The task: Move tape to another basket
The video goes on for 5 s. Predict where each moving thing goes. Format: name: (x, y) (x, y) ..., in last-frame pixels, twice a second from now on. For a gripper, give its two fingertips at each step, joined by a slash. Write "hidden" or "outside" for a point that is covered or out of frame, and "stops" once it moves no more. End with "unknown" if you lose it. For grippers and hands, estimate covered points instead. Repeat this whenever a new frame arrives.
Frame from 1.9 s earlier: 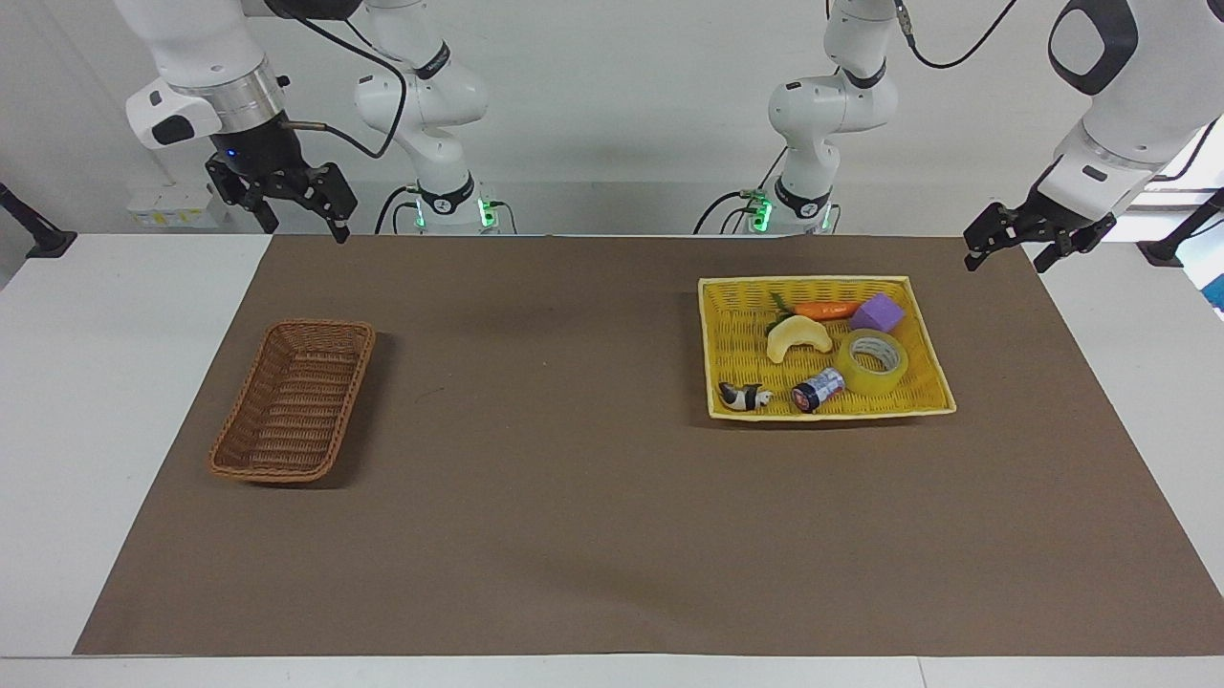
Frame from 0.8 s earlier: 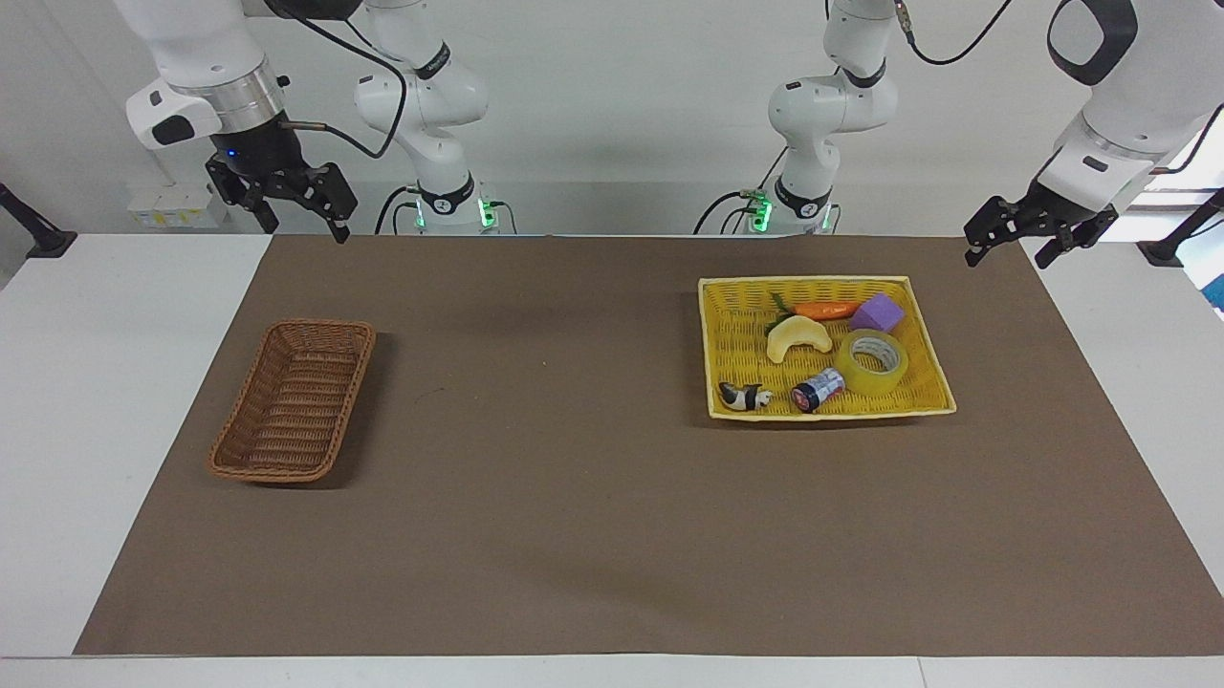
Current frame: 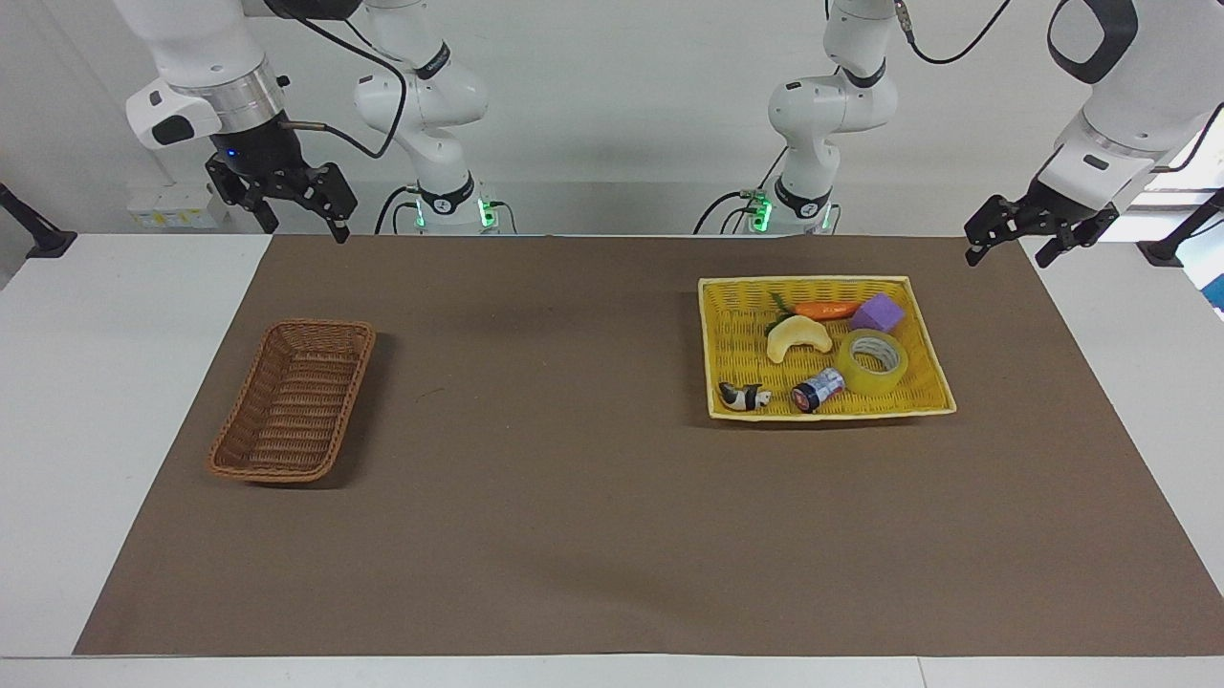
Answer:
robot's left gripper: (975, 261)/(1040, 262) (975, 261)/(1040, 262) (975, 261)/(1040, 262) (975, 261)/(1040, 262) (972, 262)/(1037, 263) (949, 308)/(1010, 309) (925, 336)/(982, 337) (894, 362)/(947, 363) (876, 372)/(928, 375) (872, 373)/(923, 377) (874, 376)/(916, 380)
robot's right gripper: (275, 229)/(341, 237) (275, 229)/(341, 237) (275, 229)/(341, 237) (275, 229)/(341, 237) (275, 229)/(341, 237) (275, 229)/(341, 237) (275, 229)/(341, 237) (274, 228)/(339, 237) (271, 228)/(337, 237) (252, 226)/(316, 237) (254, 226)/(318, 237)

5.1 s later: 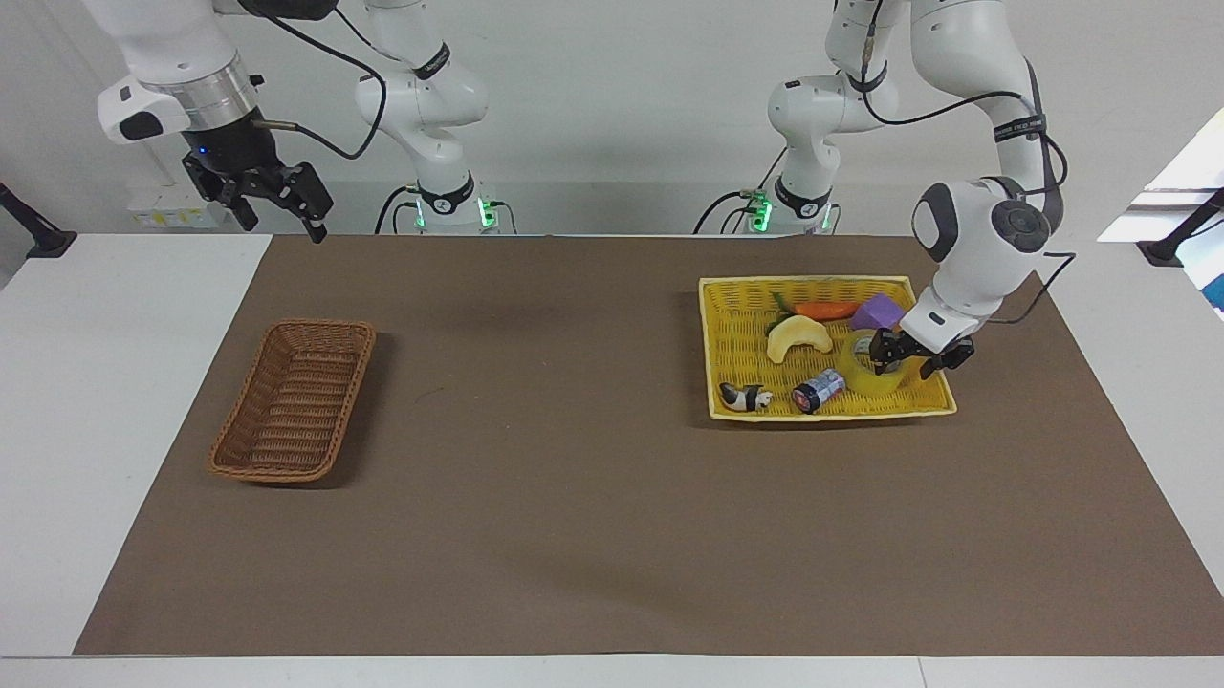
yellow tape roll: (872, 361) (872, 361) (873, 362) (874, 363) (882, 359) (906, 342) (849, 323) (749, 302) (675, 286) (646, 275) (625, 264)
robot's left gripper: (879, 373)/(922, 377) (885, 358)/(923, 361) (885, 358)/(921, 361) (889, 367)/(906, 367) (904, 363)/(915, 363) (930, 344)/(942, 344) (865, 329)/(876, 331) (757, 310)/(767, 313) (690, 298)/(701, 302) (665, 284)/(675, 289) (651, 269)/(667, 277)
robot's right gripper: (254, 226)/(318, 237) (254, 226)/(318, 237) (256, 226)/(320, 237) (256, 226)/(320, 237) (256, 226)/(320, 237) (282, 233)/(349, 240) (407, 238)/(472, 227) (522, 258)/(581, 233) (599, 278)/(652, 253) (605, 281)/(651, 260) (612, 272)/(622, 268)

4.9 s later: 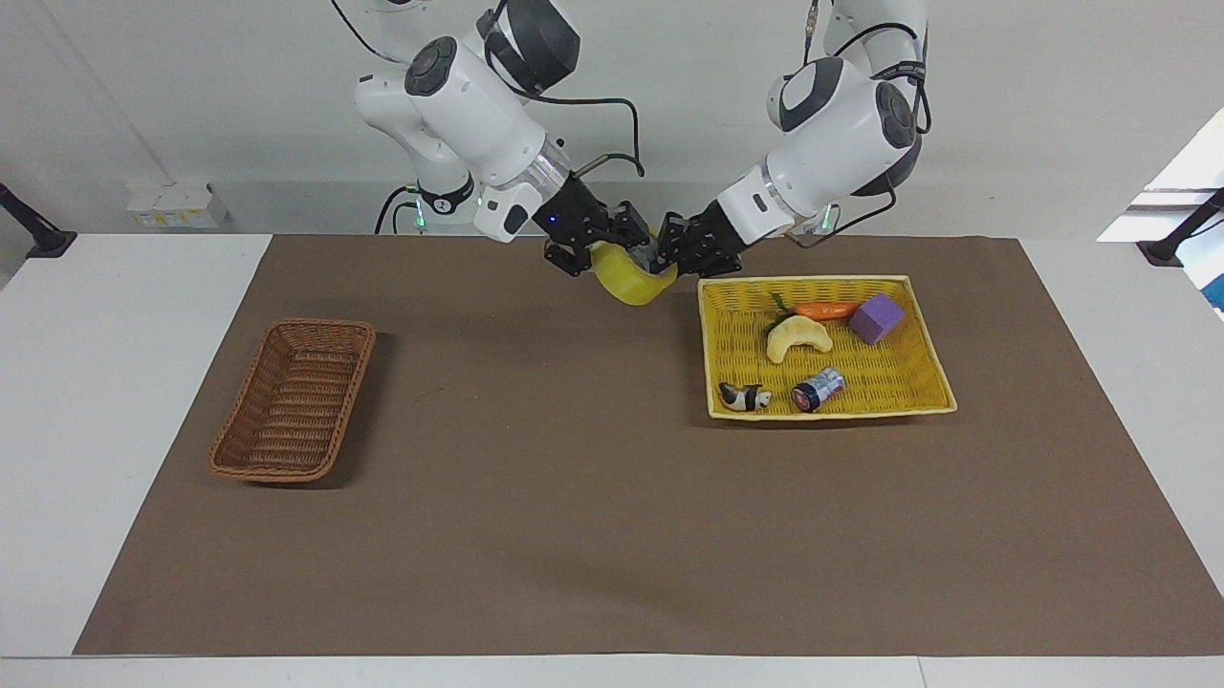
yellow tape roll: (633, 266) (574, 252) (451, 262) (361, 292) (306, 352) (302, 378) (302, 384) (297, 392) (293, 402) stops
robot's left gripper: (654, 273)/(666, 278) (626, 244)/(672, 261) (627, 232)/(673, 249) (740, 281)/(790, 281) (873, 302)/(931, 302) (954, 260)/(1023, 262) (955, 259)/(1024, 260) (954, 258)/(1023, 260) (942, 257)/(1011, 260) (958, 256)/(1027, 258) (956, 255)/(1023, 258)
robot's right gripper: (617, 273)/(629, 268) (562, 264)/(562, 264) (445, 274)/(445, 274) (358, 300)/(358, 300) (301, 360)/(301, 360) (298, 387)/(298, 387) (296, 394)/(303, 391) (262, 404)/(294, 392) (186, 410)/(238, 402) (230, 380)/(292, 384) (259, 284)/(320, 295)

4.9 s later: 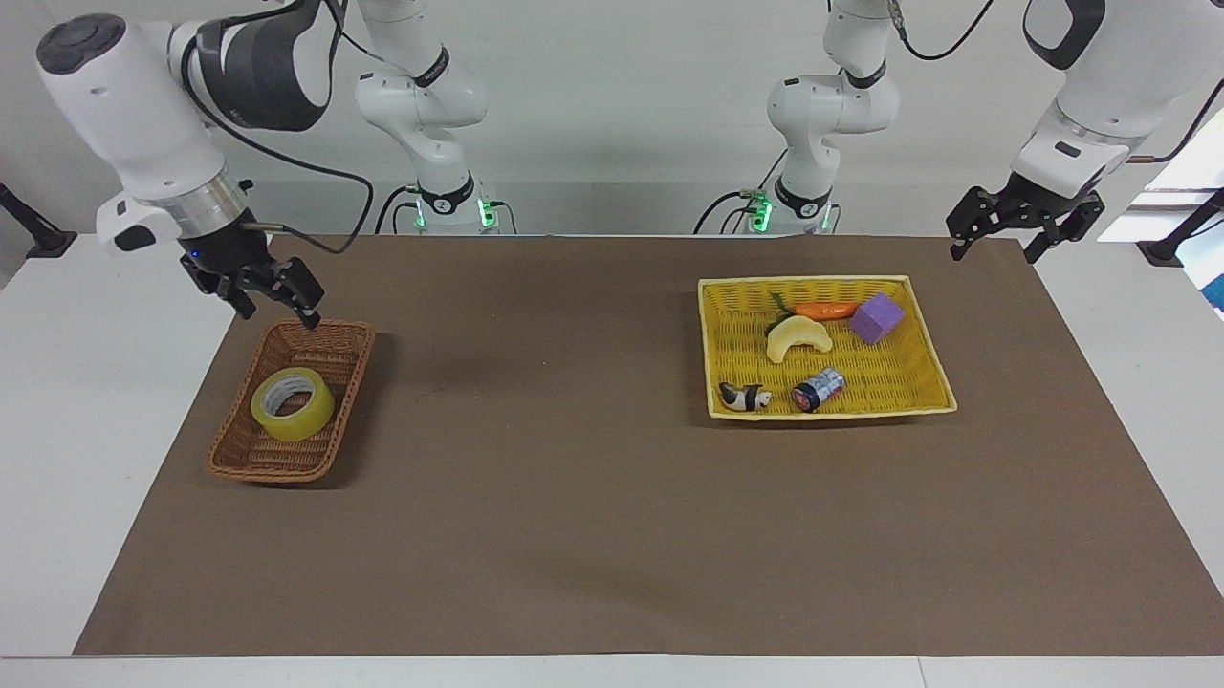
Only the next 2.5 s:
robot's right gripper: (252, 316)/(313, 324) (268, 237)/(329, 249) (262, 225)/(325, 235) (267, 211)/(331, 220) stops

